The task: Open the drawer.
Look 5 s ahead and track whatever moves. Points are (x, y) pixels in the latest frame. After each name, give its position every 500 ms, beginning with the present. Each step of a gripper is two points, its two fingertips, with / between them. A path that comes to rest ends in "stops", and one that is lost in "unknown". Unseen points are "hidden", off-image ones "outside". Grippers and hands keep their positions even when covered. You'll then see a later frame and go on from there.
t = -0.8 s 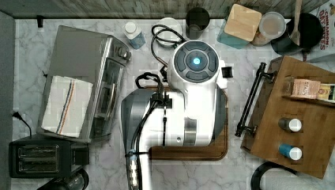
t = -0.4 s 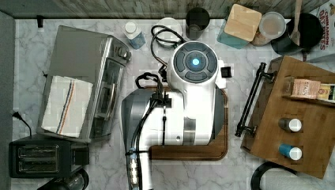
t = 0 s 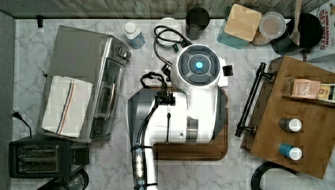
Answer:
wooden drawer with black handle: (289, 110) (289, 110) (289, 110) (289, 110) (289, 110) (289, 110) (289, 110) (289, 110) (289, 110) (286, 109) (280, 107)
gripper: (196, 92)/(174, 75) (216, 87)/(191, 76) (254, 95)/(231, 81) (272, 100)/(250, 87) (266, 104)/(243, 94) (266, 94)/(244, 85) (260, 103)/(239, 93) (256, 102)/(235, 93) (256, 106)/(237, 97) (253, 105)/(234, 96) (246, 103)/(226, 95)

